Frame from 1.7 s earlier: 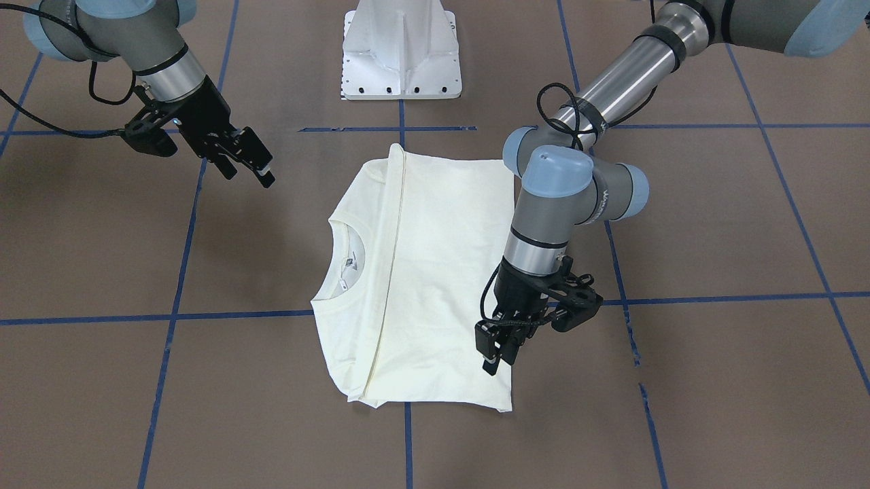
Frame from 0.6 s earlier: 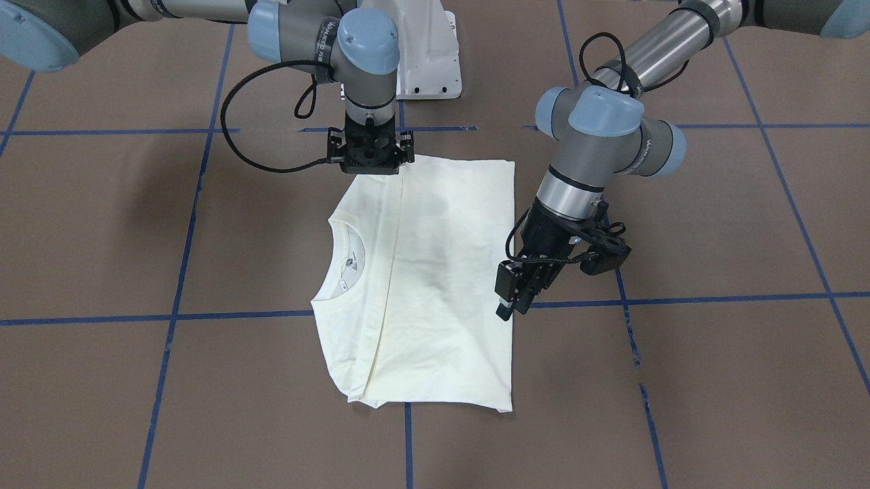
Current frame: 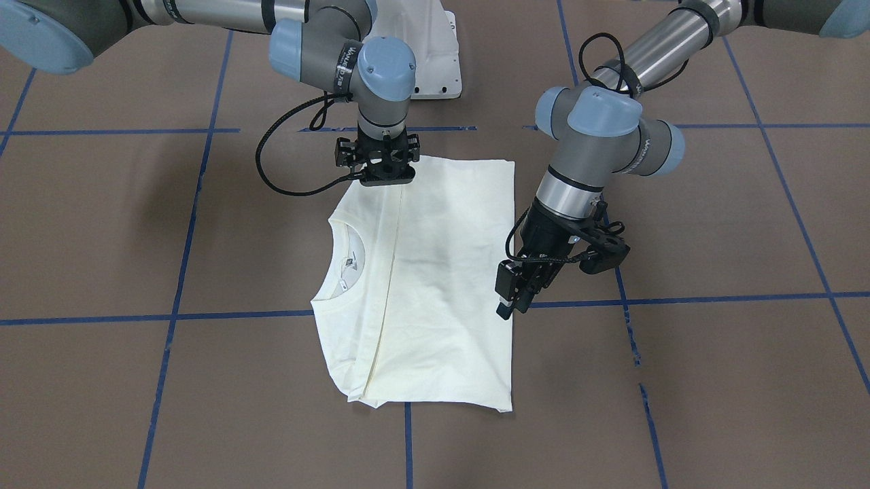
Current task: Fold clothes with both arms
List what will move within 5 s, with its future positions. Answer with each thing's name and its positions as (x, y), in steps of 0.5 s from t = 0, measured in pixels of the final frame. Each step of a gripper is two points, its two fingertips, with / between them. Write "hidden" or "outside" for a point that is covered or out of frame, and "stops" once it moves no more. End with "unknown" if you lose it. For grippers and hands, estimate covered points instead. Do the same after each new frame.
robot's left gripper: (519, 311)/(502, 317) (516, 310)/(500, 315) (514, 308)/(497, 313) (513, 305)/(497, 310) (516, 304)/(499, 309) (516, 300)/(500, 305) (516, 299)/(500, 304) (516, 295)/(499, 300) (513, 293)/(496, 298) stops
robot's right gripper: (398, 169)/(354, 172) (406, 167)/(363, 171) (406, 165)/(364, 169) (395, 166)/(353, 170) (335, 155)/(291, 160) (350, 150)/(304, 152) (384, 163)/(344, 152) (390, 164)/(361, 150) (387, 169)/(359, 154) stops

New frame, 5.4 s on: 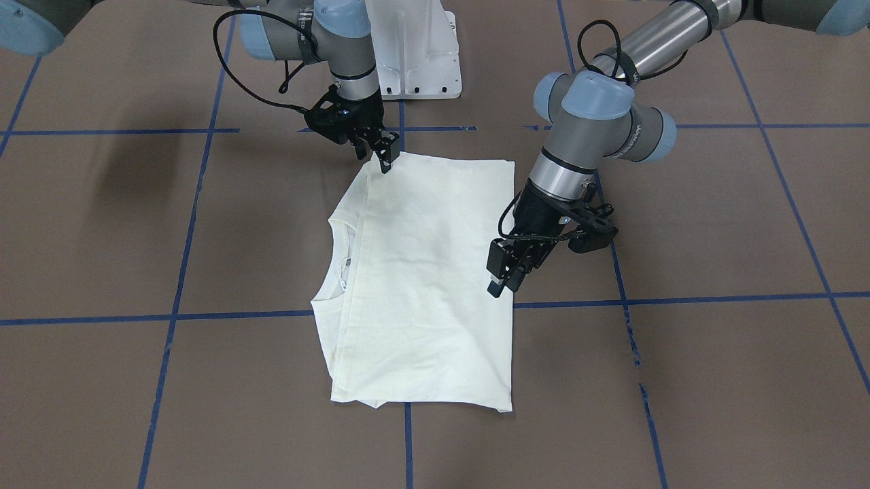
white t-shirt: (421, 283) (421, 283) (421, 282) (421, 281) (413, 274) (405, 266) stops
robot's left gripper: (510, 290)/(493, 295) (510, 290)/(493, 295) (511, 289)/(495, 294) (510, 286)/(494, 291) (460, 230)/(444, 235) (455, 156)/(438, 160) (468, 137)/(450, 143) (468, 129)/(450, 137) (466, 122)/(448, 130) (465, 125)/(447, 133) (466, 130)/(448, 138)
robot's right gripper: (385, 172)/(363, 160) (385, 172)/(363, 160) (381, 171)/(367, 163) (377, 164)/(376, 163) (359, 145)/(359, 144) (340, 143)/(339, 142) (328, 148)/(327, 148) stops

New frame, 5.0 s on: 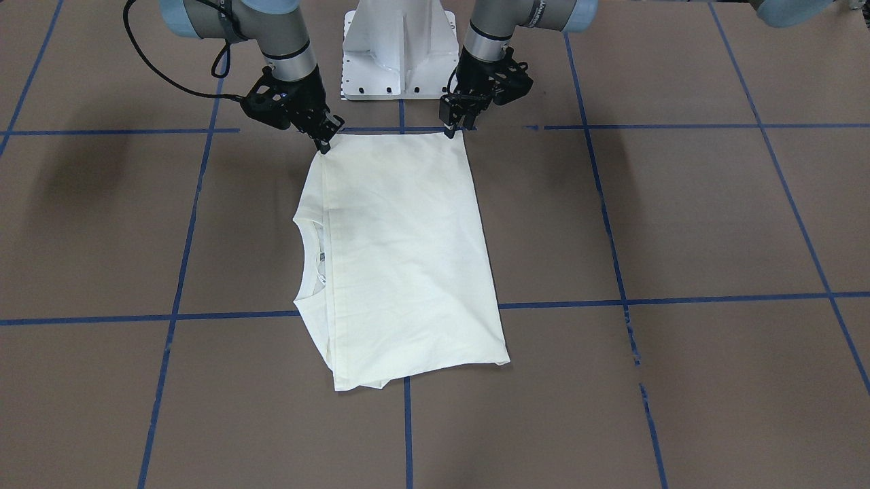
white t-shirt: (400, 264) (400, 264) (400, 264) (400, 264) (400, 264) (398, 263) (397, 263) (396, 263) (400, 280) (407, 302) (407, 309)
robot's left gripper: (466, 130)/(448, 138) (467, 133)/(449, 140) (466, 133)/(449, 141) (462, 135)/(448, 142) (458, 137)/(448, 141) (449, 135)/(448, 135) (434, 106)/(433, 106) (450, 142)/(449, 142) (468, 203)/(467, 204) (479, 268)/(478, 268) (492, 296)/(491, 297)
robot's right gripper: (325, 153)/(325, 152) (324, 154)/(324, 153) (324, 154)/(323, 154) (324, 154)/(324, 153) (325, 153)/(324, 153) (325, 153)/(324, 153) (327, 139)/(326, 139) (315, 169)/(314, 168) (327, 247)/(326, 246) (344, 310)/(343, 310) (347, 339)/(346, 339)

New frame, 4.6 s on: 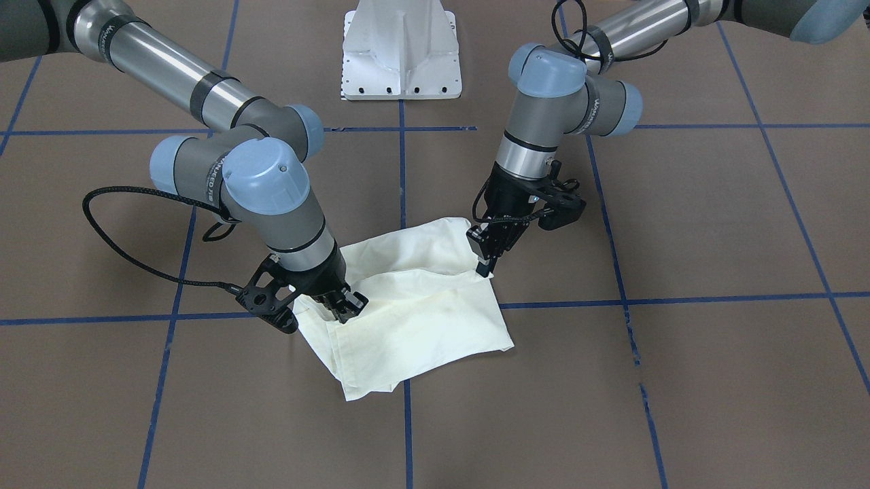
robot's left gripper: (483, 275)/(482, 275) (491, 299)/(490, 299) (491, 312)/(490, 313) (512, 325)/(501, 329) (517, 329)/(500, 334) (513, 327)/(504, 330) (518, 325)/(508, 328) (517, 324)/(507, 327) (486, 307)/(476, 309) (427, 298)/(427, 298) (436, 323)/(435, 323)
robot's right gripper: (345, 318)/(344, 318) (347, 341)/(346, 340) (349, 350)/(348, 349) (361, 363)/(334, 354) (370, 350)/(324, 335) (393, 301)/(375, 296) (401, 325)/(401, 325) (376, 389)/(376, 389) (309, 440)/(309, 440) (254, 447)/(254, 447) (227, 429)/(227, 429)

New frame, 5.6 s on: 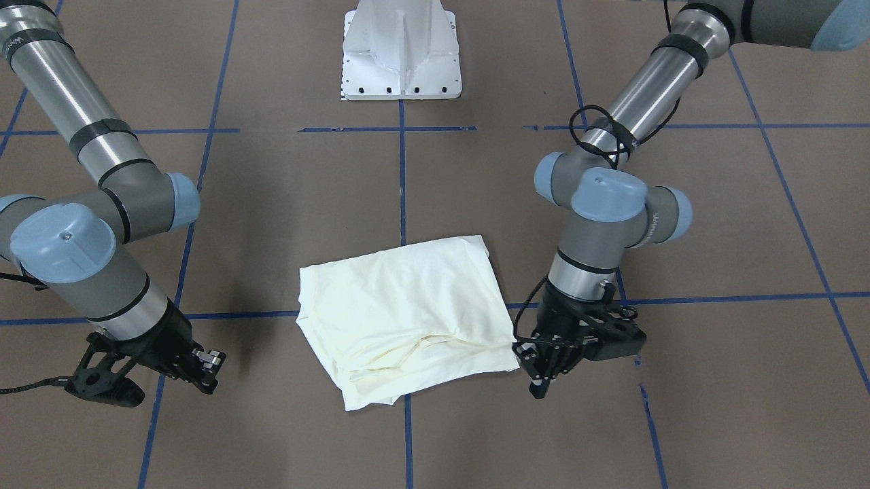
robot's left gripper: (533, 392)/(533, 392) (663, 352)/(662, 352) (831, 280)/(830, 280) outside outside outside outside outside stops
robot's right gripper: (212, 390)/(212, 390) (144, 340)/(144, 340) outside outside outside outside outside outside outside stops

